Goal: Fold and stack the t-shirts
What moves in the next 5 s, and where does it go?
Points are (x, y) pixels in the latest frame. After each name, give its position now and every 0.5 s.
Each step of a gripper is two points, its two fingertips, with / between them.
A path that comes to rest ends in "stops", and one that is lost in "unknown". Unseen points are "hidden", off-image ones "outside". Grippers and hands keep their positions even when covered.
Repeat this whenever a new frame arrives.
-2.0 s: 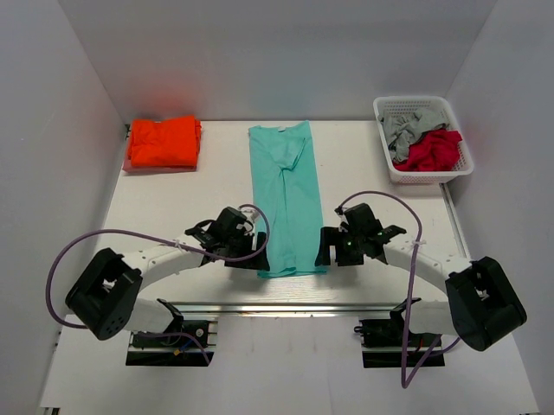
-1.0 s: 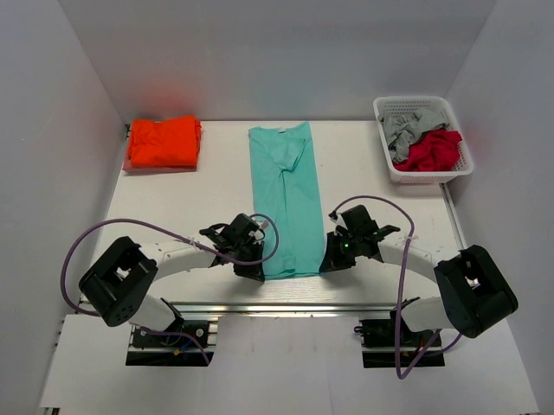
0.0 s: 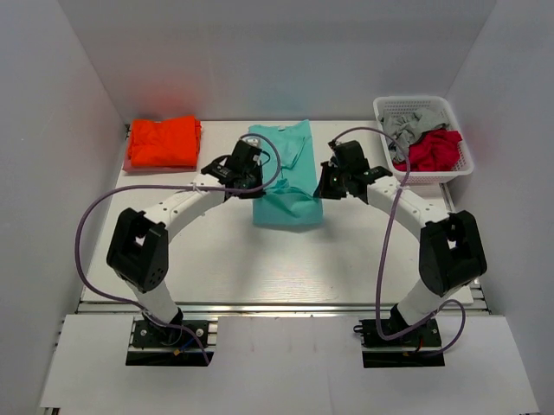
teal t-shirt: (285, 176) (286, 170) (284, 164) (283, 163) (283, 163) (283, 163) (283, 164) (280, 179) (282, 205) (279, 203) (274, 188)
robot's left gripper: (261, 194)/(261, 194) (259, 174)/(259, 174) (260, 165)/(260, 165) (245, 150)/(267, 149) (252, 180)/(273, 181) (248, 206)/(264, 206) (258, 205)/(258, 205) (256, 222)/(256, 222) (261, 224)/(261, 224) (251, 207)/(251, 207) (243, 185)/(243, 185)
robot's right gripper: (315, 195)/(315, 195) (315, 172)/(315, 172) (314, 168)/(314, 168) (304, 148)/(323, 148) (307, 186)/(327, 187) (305, 202)/(324, 205) (309, 205)/(312, 205) (314, 217)/(314, 217) (323, 222)/(323, 222) (315, 198)/(315, 198) (309, 177)/(309, 177)

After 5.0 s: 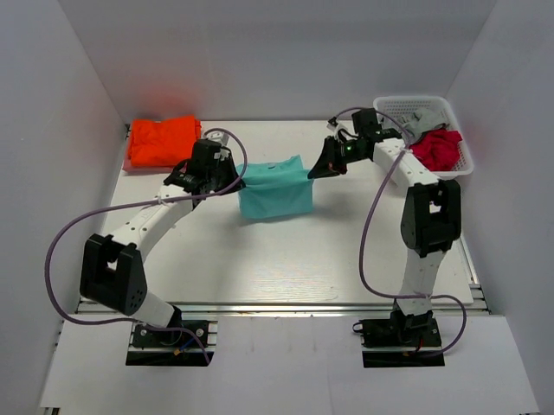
teal t-shirt: (274, 188) (271, 173) (265, 168) (268, 181) (279, 231) (283, 253) (283, 255) (283, 255) (285, 248) (284, 240) (287, 229)
robot's left gripper: (243, 185)/(243, 185) (229, 156)/(248, 149) (236, 149)/(257, 146) (244, 177)/(262, 174) (249, 237)/(267, 238) (238, 224)/(256, 224) (243, 233)/(252, 234) (247, 238)/(247, 238) (252, 221)/(252, 221) (247, 220)/(247, 220) (233, 207)/(257, 205)
robot's right gripper: (309, 177)/(309, 177) (294, 146)/(307, 149) (290, 136)/(306, 134) (274, 184)/(288, 184) (291, 252)/(306, 248) (300, 216)/(320, 212) (307, 225)/(317, 223) (308, 221)/(308, 221) (318, 214)/(318, 214) (320, 214)/(320, 214) (310, 201)/(328, 200)

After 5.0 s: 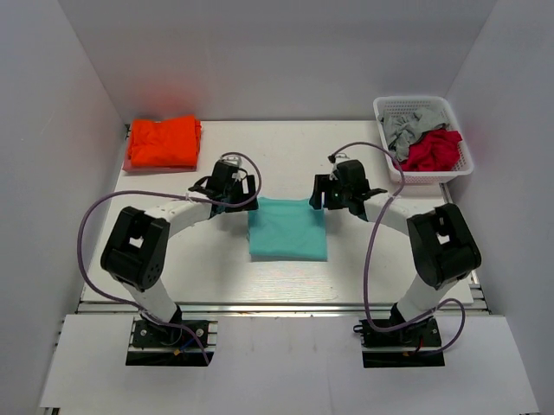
teal t-shirt: (287, 229) (287, 229) (295, 229) (280, 201) (231, 148) (201, 121) (178, 128) (166, 136) (161, 136) stops
robot's left gripper: (233, 207)/(257, 205) (246, 223)/(268, 223) (268, 227)/(270, 227) (262, 188)/(262, 188) (220, 128)/(220, 128) (183, 103)/(183, 103) (151, 109)/(151, 109) (122, 125)/(148, 129) (119, 116)/(146, 114) (187, 149)/(214, 148) (241, 220)/(266, 224)
robot's right gripper: (310, 201)/(328, 200) (317, 192)/(341, 192) (330, 202)/(354, 204) (338, 201)/(364, 203) (340, 200)/(366, 203) (338, 195)/(363, 198) (332, 191)/(357, 194) (326, 191)/(351, 194) (327, 191)/(352, 194) (332, 206)/(356, 208) (335, 224)/(359, 225)

